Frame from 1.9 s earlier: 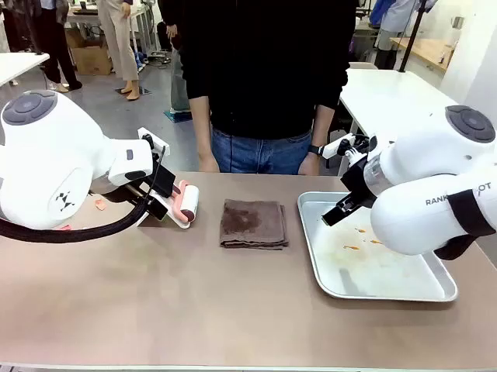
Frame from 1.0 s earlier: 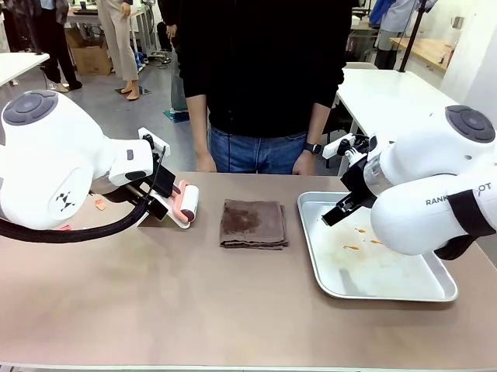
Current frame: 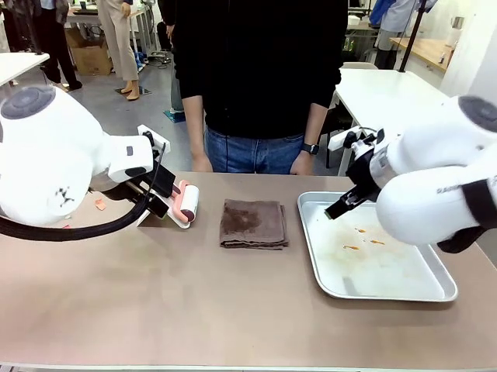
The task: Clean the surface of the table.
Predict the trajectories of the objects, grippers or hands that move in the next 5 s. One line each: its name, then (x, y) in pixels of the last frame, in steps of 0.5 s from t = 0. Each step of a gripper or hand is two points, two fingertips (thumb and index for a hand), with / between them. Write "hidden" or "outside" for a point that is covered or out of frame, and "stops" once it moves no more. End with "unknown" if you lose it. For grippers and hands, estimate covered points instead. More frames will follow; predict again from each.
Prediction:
robot's left gripper: (162, 217)/(135, 199) (138, 170)/(104, 159) (129, 158)/(94, 147) (83, 133)/(77, 145) outside outside outside outside (5, 118)/outside (99, 148)/(73, 155) (127, 146)/(101, 160)
robot's right gripper: (354, 198)/(328, 214) (403, 170)/(373, 180) (402, 173)/(373, 184) (395, 181)/(383, 172) outside outside outside outside (452, 156)/(439, 126) (347, 152)/(315, 139) (306, 171)/(275, 165)

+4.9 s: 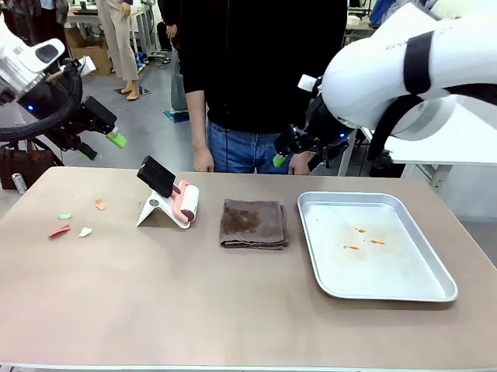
robot's left gripper: (122, 147)/(96, 158) (126, 147)/(100, 160) (137, 163)/(112, 176) (156, 166)/(136, 180) (166, 163)/(147, 179) (170, 165)/(150, 180) (170, 168)/(149, 182) (171, 169)/(149, 183) (169, 169)/(147, 183) (168, 174)/(152, 184) (167, 177)/(156, 184)
robot's right gripper: (310, 168)/(278, 162) (306, 171)/(274, 165) (294, 194)/(264, 186) (287, 217)/(255, 210) (286, 225)/(254, 217) (287, 226)/(254, 222) (289, 223)/(256, 221) (288, 224)/(256, 221) (287, 223)/(255, 220) (274, 226)/(267, 225) (269, 223)/(267, 223)

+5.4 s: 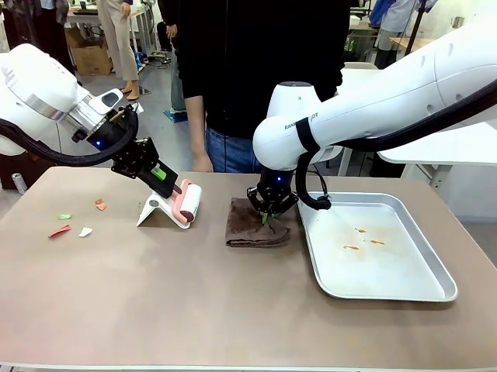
pink lint roller with black handle: (173, 191) (173, 191) (173, 174) (155, 160) (81, 133) (18, 129) (5, 146) (5, 157) stops
folded brown cloth: (257, 223) (257, 223) (257, 215) (271, 188) (346, 177) (428, 167) (452, 172) (459, 177) stops
hand on the right: outside outside outside (291, 177)/(297, 188) (291, 177)/(296, 188) (290, 177)/(295, 187) (289, 176)/(295, 186) (289, 175)/(294, 185) (288, 175)/(294, 185) (297, 161)/(313, 177) (306, 146)/(332, 169)
robot's left gripper: (165, 179)/(159, 183) (165, 179)/(159, 183) (164, 165)/(159, 169) (144, 151)/(141, 157) (67, 121)/(68, 130) outside outside outside stops
robot's right gripper: (269, 223)/(265, 222) (268, 223)/(265, 222) (265, 211)/(262, 210) (271, 175)/(270, 172) (349, 168)/(350, 164) (447, 151)/(449, 147) (479, 159)/(481, 155) (474, 165)/(477, 160) stops

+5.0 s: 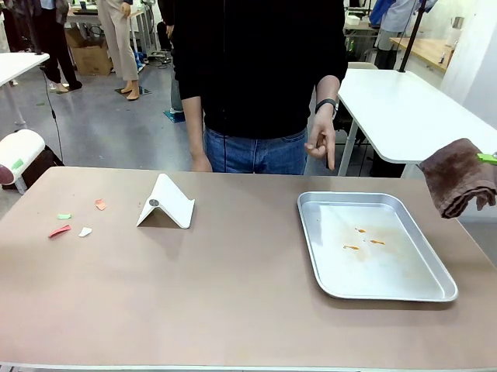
folded brown cloth: (460, 177) (460, 177) (457, 179) (436, 187) (411, 200) (408, 217) (406, 223) (390, 228) (368, 234) (355, 238) (356, 237)
hand on the left: (211, 177)/(205, 188) (210, 177)/(204, 187) (210, 177)/(204, 187) (210, 176)/(204, 186) (210, 176)/(203, 186) (210, 176)/(203, 186) (213, 176)/(207, 187) (213, 178)/(207, 188) (198, 178)/(193, 189) (186, 180)/(180, 191) (187, 179)/(181, 190)
hand on the right: (306, 146)/(332, 169) (308, 152)/(335, 176) (308, 150)/(334, 175) (308, 149)/(333, 174) (308, 149)/(333, 174) (305, 148)/(329, 173) (304, 149)/(325, 173) (302, 166)/(314, 181) (294, 175)/(300, 183) (288, 176)/(294, 185) (285, 178)/(290, 187)
robot's right gripper: (475, 165)/(477, 160) (475, 165)/(477, 160) (474, 165)/(476, 161) (439, 176)/(440, 172) (412, 189)/(411, 186) (411, 208)/(409, 206) (410, 212)/(407, 211) (385, 218)/(382, 216) (355, 229)/(352, 227) (340, 235)/(337, 234) (352, 237)/(349, 237)

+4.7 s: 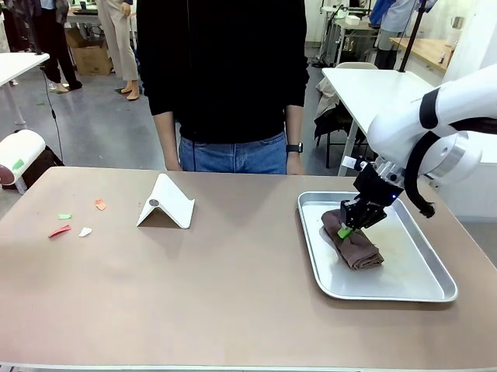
folded brown cloth: (352, 239) (360, 236) (378, 233) (375, 234) (357, 237) (344, 238) (362, 227) (423, 195) (463, 183) (495, 174) (494, 174)
hand on the left: (183, 181)/(178, 192) (189, 177)/(183, 188) (224, 177)/(217, 188) (229, 178)/(222, 188) (220, 178)/(213, 188) (213, 179)/(207, 189) (214, 179)/(208, 189) (217, 179)/(211, 190) stops
hand on the right: (287, 178)/(294, 187) (283, 177)/(288, 188) (304, 179)/(309, 189) (315, 180)/(319, 190) (303, 179)/(308, 189) (295, 179)/(300, 189) (299, 180)/(303, 190) (300, 180)/(305, 190) stops
robot's right gripper: (344, 237)/(341, 237) (361, 235)/(358, 235) (387, 232)/(383, 231) (378, 233)/(375, 232) (352, 236)/(349, 235) (341, 236)/(338, 236) (356, 217)/(353, 215) (443, 175)/(443, 171) outside outside outside

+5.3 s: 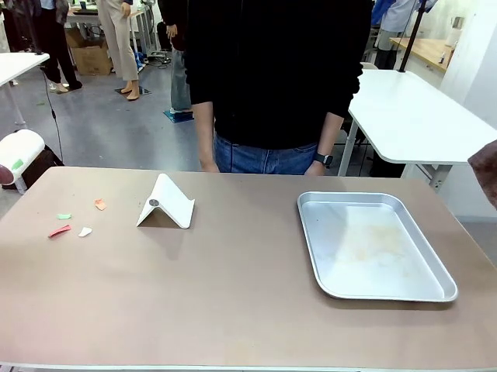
pink lint roller with black handle: (6, 157) (6, 157) (8, 168) (2, 200) (7, 209) (14, 217) (26, 216) (38, 216) (54, 216) (53, 213) (52, 210)
red paper scrap: (60, 231) (60, 231) (60, 231) (60, 231) (60, 231) (60, 231) (61, 231) (62, 231) hidden hidden (76, 207)
robot's left gripper: outside outside outside outside outside outside (8, 202)/(2, 207) (18, 203)/(13, 208) (41, 206)/(36, 211) (48, 207)/(43, 211) (42, 204)/(37, 209)

